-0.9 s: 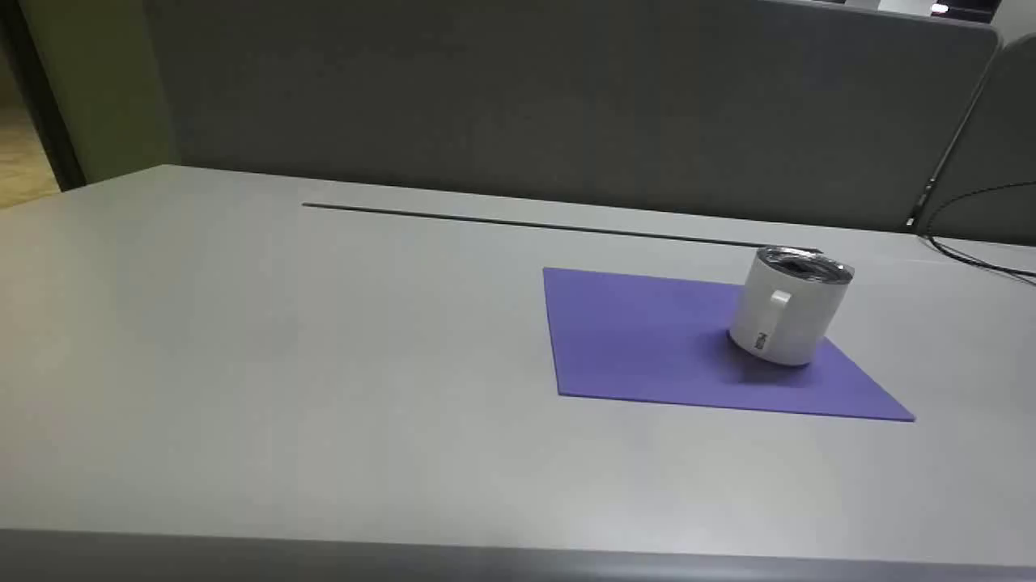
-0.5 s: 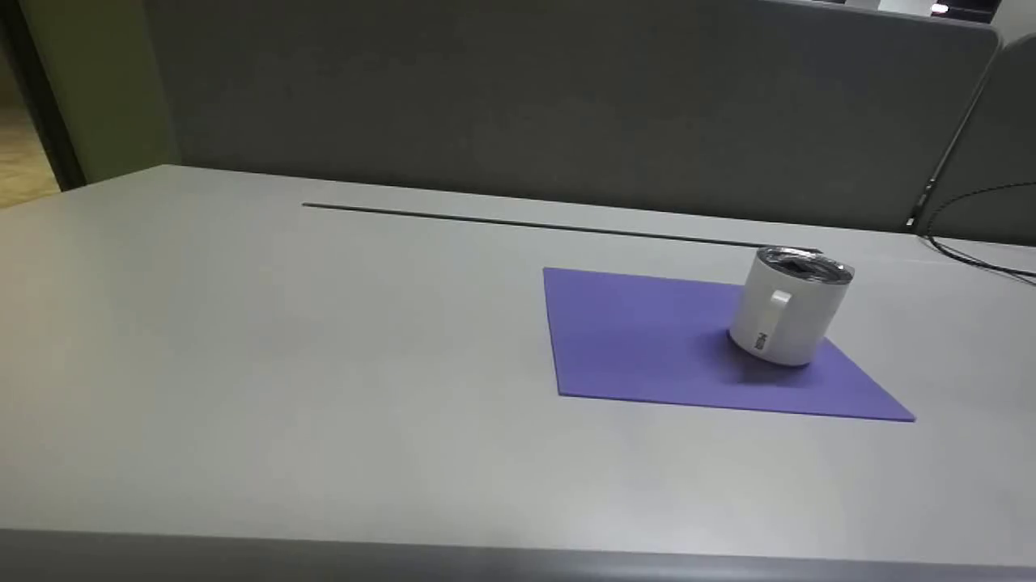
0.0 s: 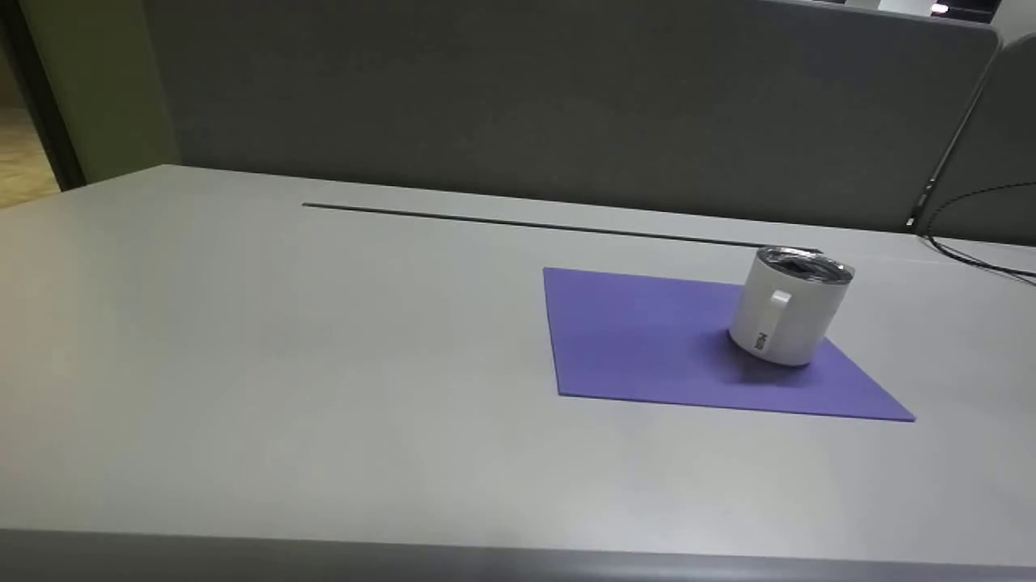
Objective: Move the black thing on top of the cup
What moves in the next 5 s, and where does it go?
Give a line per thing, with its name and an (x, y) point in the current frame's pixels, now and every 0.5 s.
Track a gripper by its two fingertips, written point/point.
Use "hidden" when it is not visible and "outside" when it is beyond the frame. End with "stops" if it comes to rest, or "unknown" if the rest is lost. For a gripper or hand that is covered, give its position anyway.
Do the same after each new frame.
black robot gripper: outside outside outside (835, 91)/(945, 84) (839, 140)/(929, 133) (845, 221)/(894, 217) (841, 252)/(851, 254) (827, 258)/(835, 259) (820, 264)/(827, 266) (816, 268)/(823, 269) (812, 269)/(820, 271)

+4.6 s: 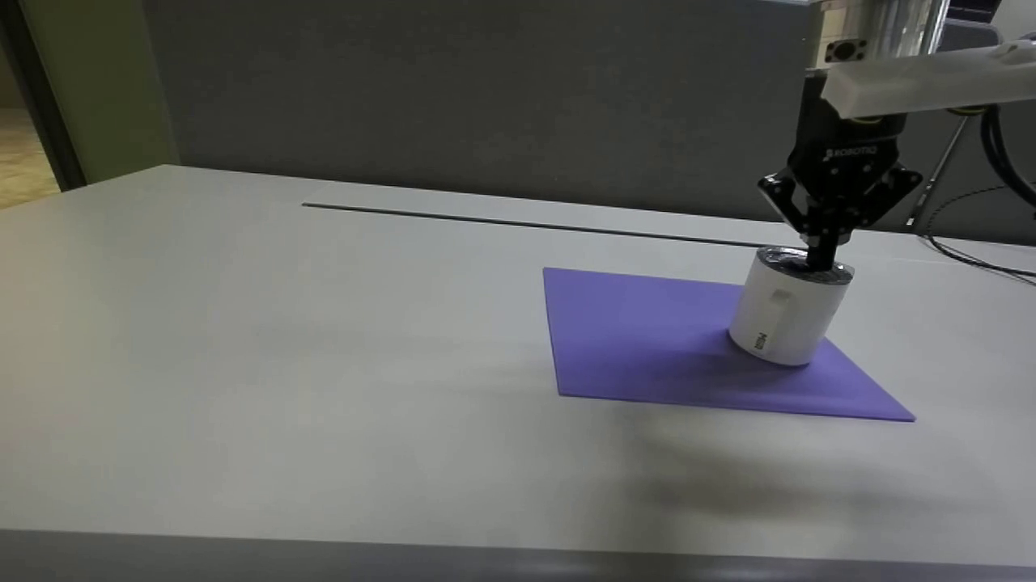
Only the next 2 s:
black robot gripper: (816, 268)/(822, 270) (812, 269)/(819, 271) (808, 263)/(820, 265) (806, 213)/(848, 218) (805, 162)/(876, 171)

